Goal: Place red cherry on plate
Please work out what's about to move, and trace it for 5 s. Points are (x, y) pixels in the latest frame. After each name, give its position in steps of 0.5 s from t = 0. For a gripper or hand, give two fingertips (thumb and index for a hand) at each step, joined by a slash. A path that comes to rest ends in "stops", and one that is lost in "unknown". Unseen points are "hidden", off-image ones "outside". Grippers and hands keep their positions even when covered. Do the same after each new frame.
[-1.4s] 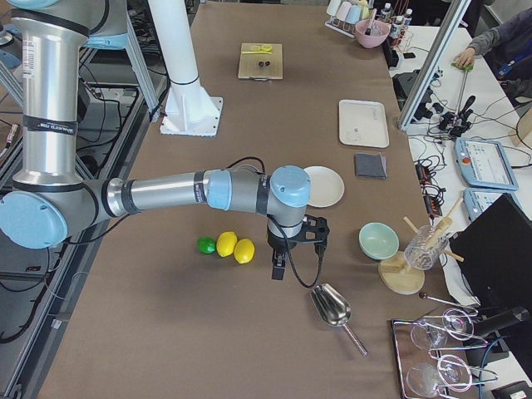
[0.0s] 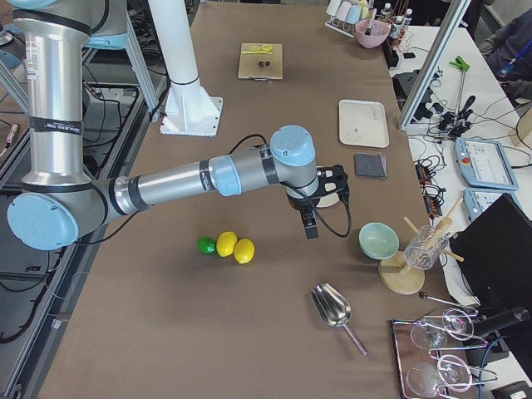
round cream plate: (321, 186) (321, 186) (321, 186) (321, 186) (321, 186) (312, 160) (303, 132) (295, 110) (292, 111) stops
left gripper: (313, 239)/(311, 234) (310, 231)/(308, 226) (307, 222)/(305, 218) (304, 214)/(303, 210) (303, 208)/(302, 203) (296, 178)/(295, 174) (288, 147)/(287, 142) (284, 121)/(282, 117) (290, 122)/(285, 118) (295, 122)/(289, 119) (310, 141)/(305, 138)
right gripper: outside outside outside outside outside outside outside outside outside (300, 18)/(304, 14) (288, 35)/(290, 31)
hand on the left: outside outside outside (521, 41)/(520, 51) (524, 35)/(525, 44) (520, 40)/(521, 49) (516, 45)/(517, 54) stops

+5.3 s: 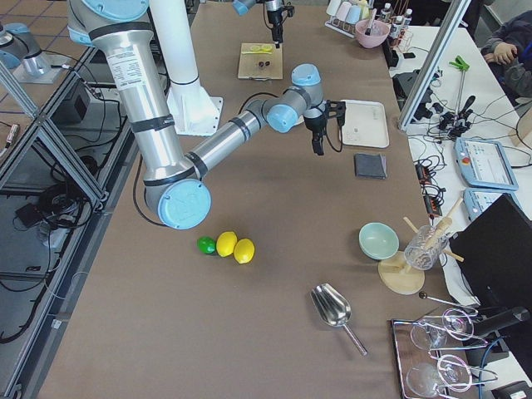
dark red cherry: (261, 63) (261, 63) (261, 63) (261, 63) (266, 68) (271, 74) (276, 82) (280, 99) (282, 110) stops
dark red cherry: (268, 63) (268, 63) (268, 63) (268, 63) hidden hidden hidden hidden (288, 108) stops
left gripper: (321, 155)/(317, 153) (321, 162)/(317, 159) (321, 168)/(317, 165) (321, 174)/(318, 171) (321, 177)/(318, 174) (321, 180)/(319, 177) (321, 190)/(319, 187) (320, 215)/(318, 212) (312, 249)/(311, 245) (294, 288)/(293, 283) (279, 306)/(280, 301)
right gripper: (278, 48)/(278, 45) (274, 54)/(275, 50) (270, 59)/(271, 56) (266, 65)/(267, 62) (269, 70)/(270, 67) (273, 75)/(272, 72) (277, 82)/(276, 79) (283, 92)/(282, 89) (288, 97)/(287, 93) (295, 82)/(294, 79) (307, 51)/(307, 47)

